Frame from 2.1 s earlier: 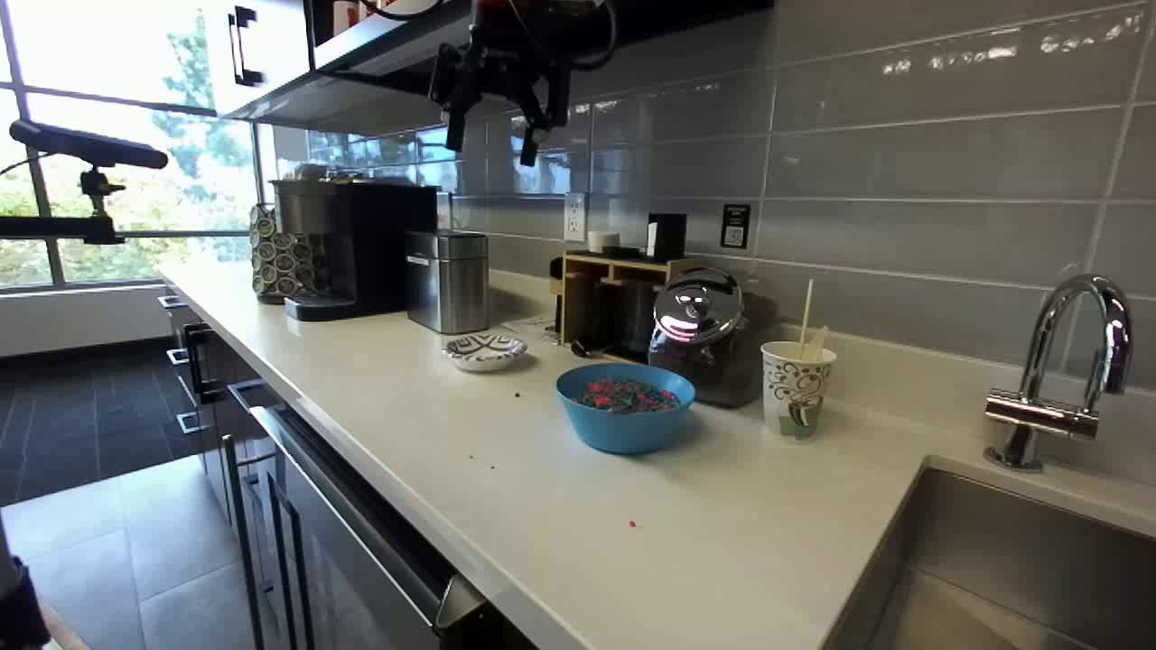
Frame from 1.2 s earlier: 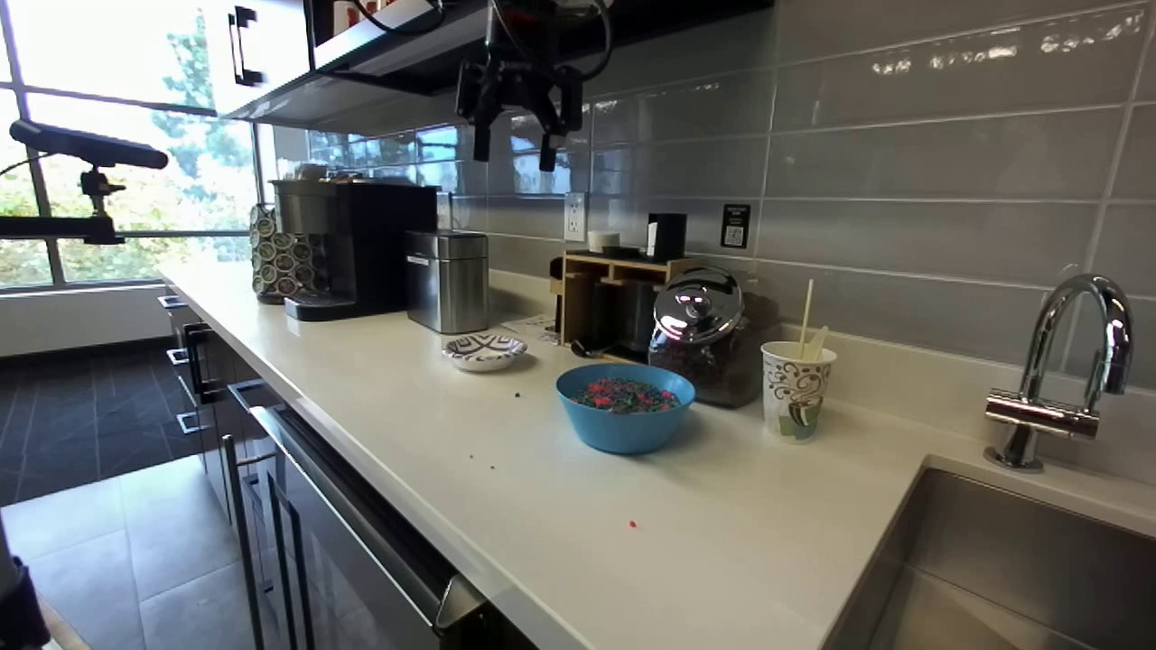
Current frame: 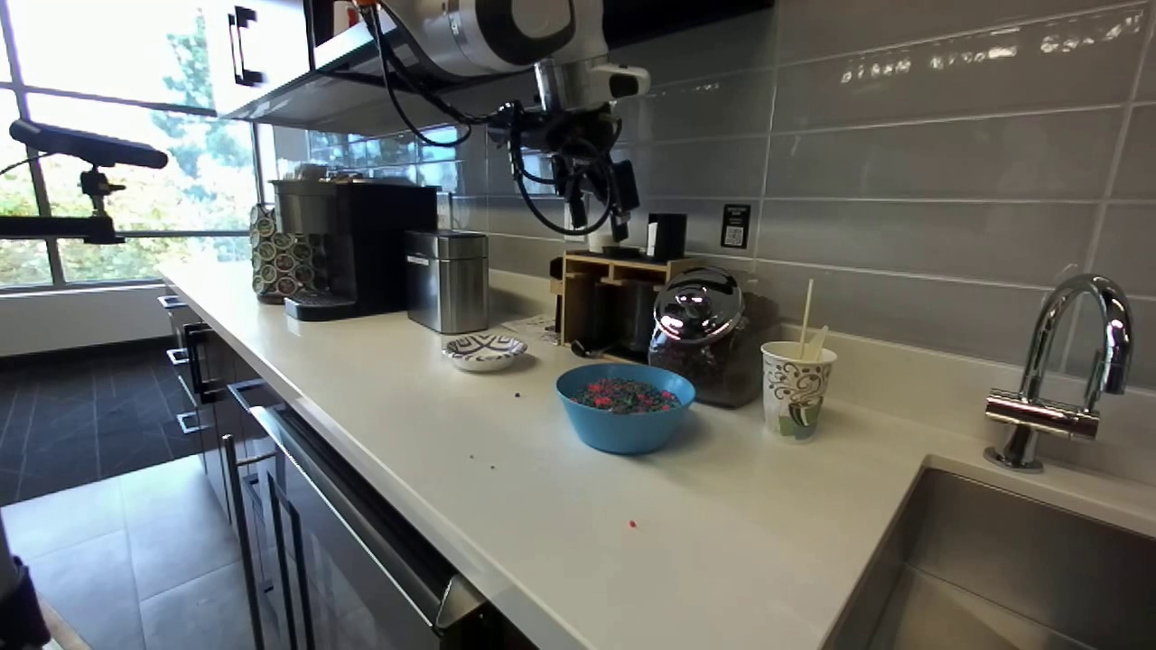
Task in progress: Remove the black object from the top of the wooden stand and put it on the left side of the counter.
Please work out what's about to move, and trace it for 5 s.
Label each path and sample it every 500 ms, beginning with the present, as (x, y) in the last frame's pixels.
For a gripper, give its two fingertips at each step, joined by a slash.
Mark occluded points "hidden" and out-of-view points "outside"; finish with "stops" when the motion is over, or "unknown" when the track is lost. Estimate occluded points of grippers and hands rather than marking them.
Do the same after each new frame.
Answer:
gripper: (621, 238)/(583, 226) (644, 221)/(611, 206) (651, 220)/(625, 201) (652, 221)/(626, 202) (661, 230)/(639, 212) (673, 221)/(652, 202) (683, 224)/(668, 208) (684, 228)/(671, 214) (689, 221)/(681, 213) stops

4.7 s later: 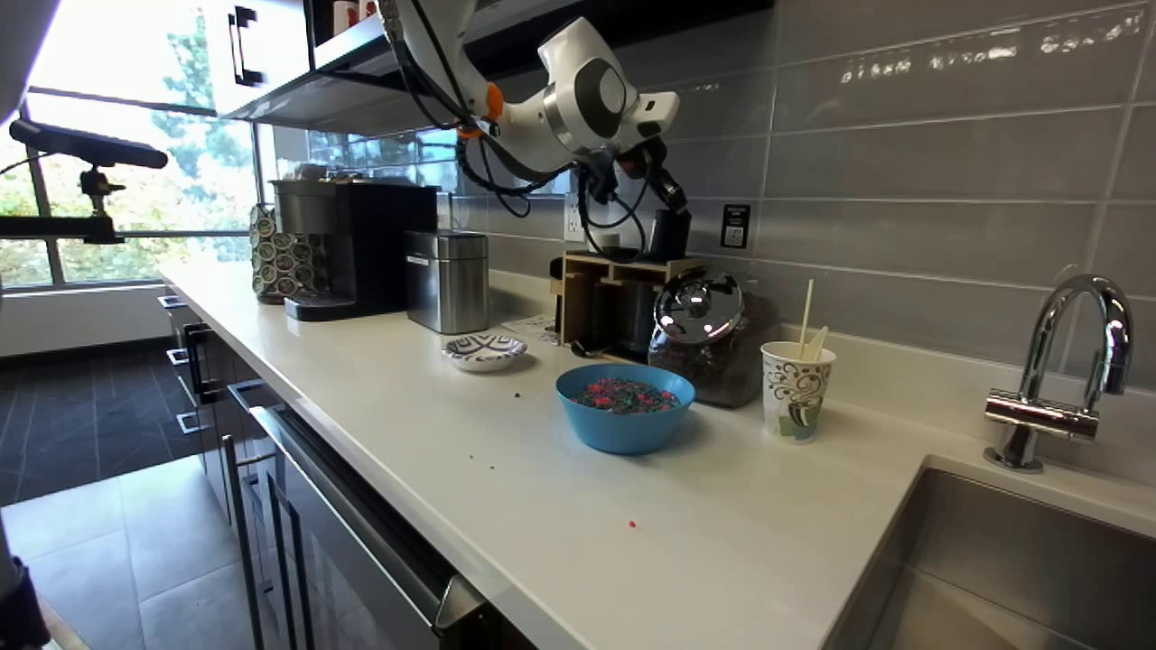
small black container: (670, 235) (675, 224) (666, 207) (622, 200) (566, 208) (509, 221) (459, 235) (463, 261) (469, 284) (477, 305) (485, 317)
gripper: (686, 217)/(684, 215) (691, 208)/(691, 208) (688, 186)/(688, 186) (641, 177)/(641, 177) (568, 182)/(568, 182) (503, 190)/(503, 190) (472, 215)/(472, 215) (473, 246)/(473, 246) (480, 266)/(480, 266) (491, 286)/(491, 286) (500, 298)/(500, 298)

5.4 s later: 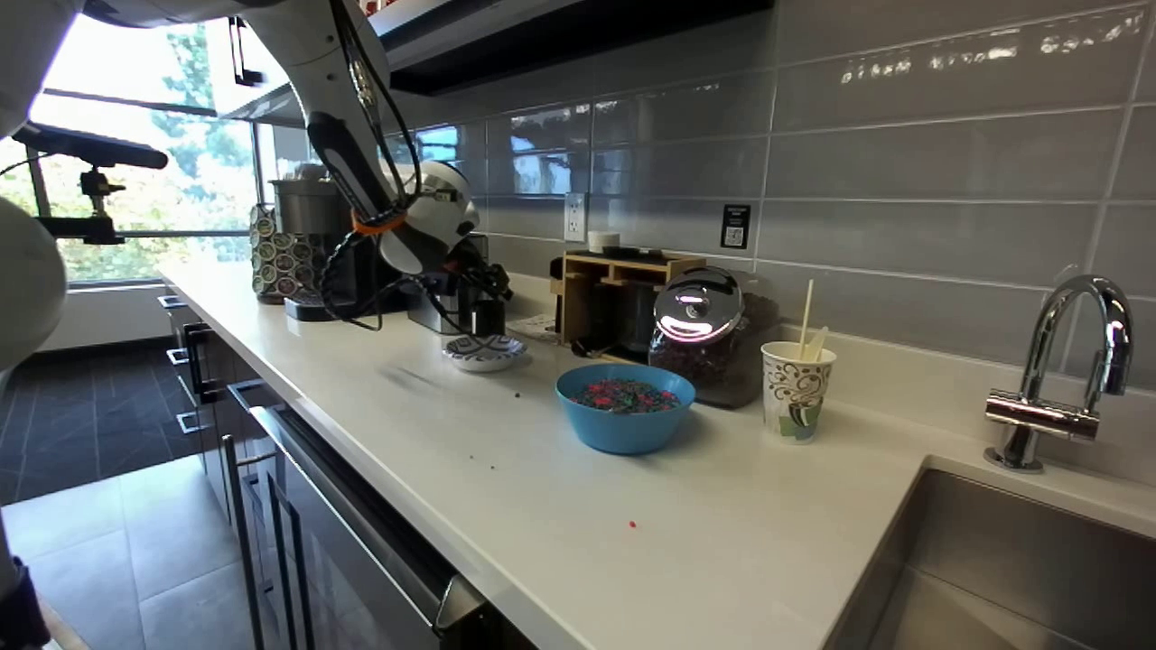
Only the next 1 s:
gripper: (510, 292)/(498, 291) (522, 257)/(492, 258) (488, 277)/(449, 272)

